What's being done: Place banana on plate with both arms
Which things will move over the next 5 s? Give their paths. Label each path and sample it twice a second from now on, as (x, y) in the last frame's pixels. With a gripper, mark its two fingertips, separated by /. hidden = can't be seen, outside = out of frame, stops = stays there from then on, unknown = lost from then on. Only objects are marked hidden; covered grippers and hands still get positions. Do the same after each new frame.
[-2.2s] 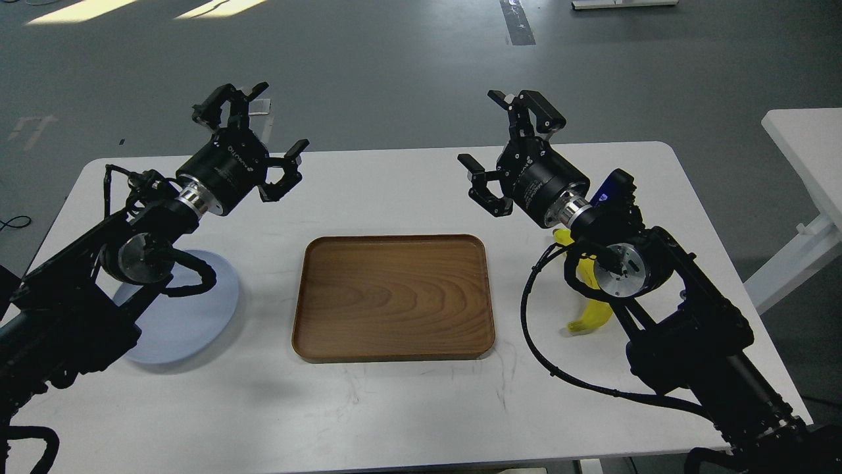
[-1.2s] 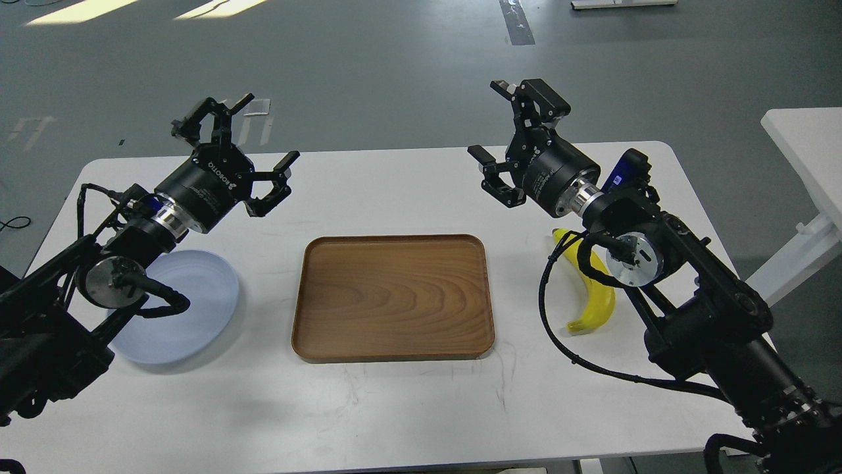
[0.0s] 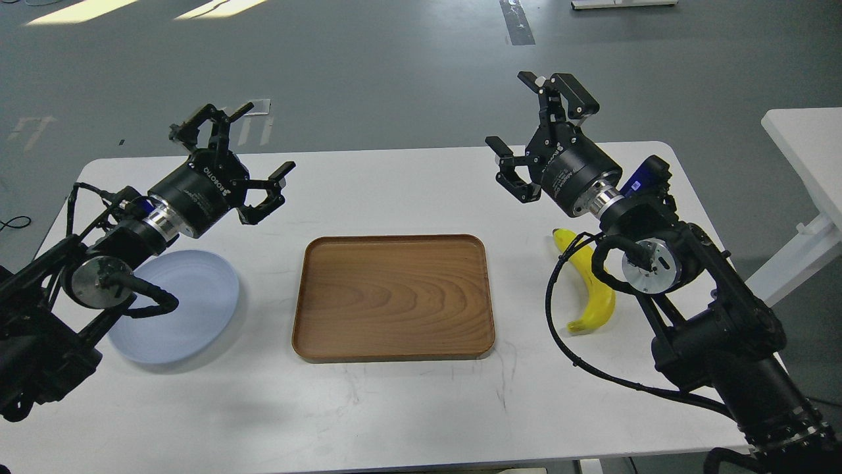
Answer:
light blue plate: (174, 307) (174, 307) (174, 307) (174, 307) (174, 307) (174, 307) (174, 307) (174, 307) (173, 300) (172, 276) (218, 250)
robot's left gripper: (247, 102)/(288, 155) (231, 95)/(273, 148) (208, 84)/(214, 123) (163, 169)/(134, 188) (136, 245)/(88, 249) (142, 267)/(95, 271) (145, 288)/(97, 291) (146, 295)/(103, 299) (131, 300)/(116, 301) (114, 294)/(114, 294) (157, 214)/(157, 214)
robot's right gripper: (528, 72)/(494, 131) (527, 78)/(494, 137) (530, 86)/(497, 144) (537, 84)/(502, 142) (540, 84)/(504, 141) (541, 85)/(505, 142) (541, 88)/(505, 145) (541, 94)/(506, 150) stops

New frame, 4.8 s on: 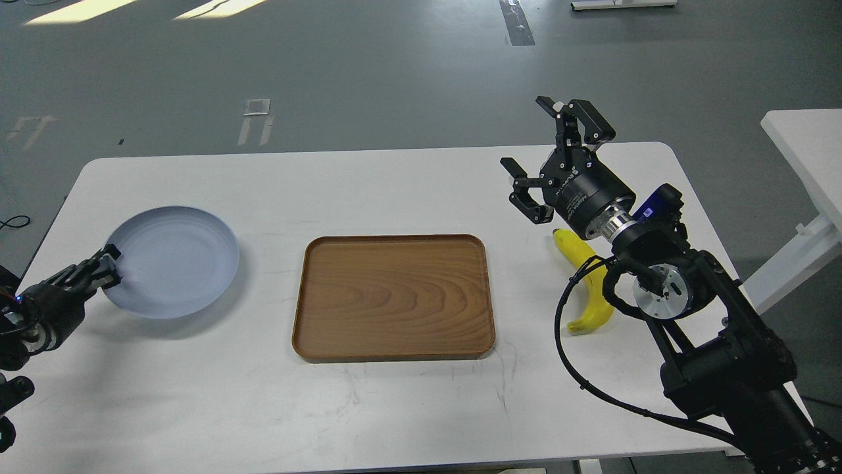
light blue plate: (171, 262) (296, 230) (384, 289) (394, 296) (405, 296) stops
yellow banana: (591, 279) (591, 279) (591, 279) (591, 279) (591, 279) (591, 279) (591, 279) (591, 279) (581, 272) (537, 256) (456, 263)
robot's left gripper: (117, 246)/(117, 246) (254, 202)/(254, 202) (350, 248)/(350, 248) (367, 259)/(352, 254) (355, 215)/(320, 213) (279, 21)/(301, 77) (297, 82)/(323, 137) (296, 116)/(320, 168) (294, 125)/(317, 177) stops
robot's right gripper: (545, 97)/(509, 152) (548, 95)/(511, 151) (551, 95)/(514, 150) (553, 94)/(516, 150) (564, 101)/(531, 156) (579, 179)/(618, 190) (575, 253)/(620, 247) (574, 275)/(603, 271) (590, 274)/(590, 274) (513, 229)/(513, 229) (454, 250)/(454, 250)

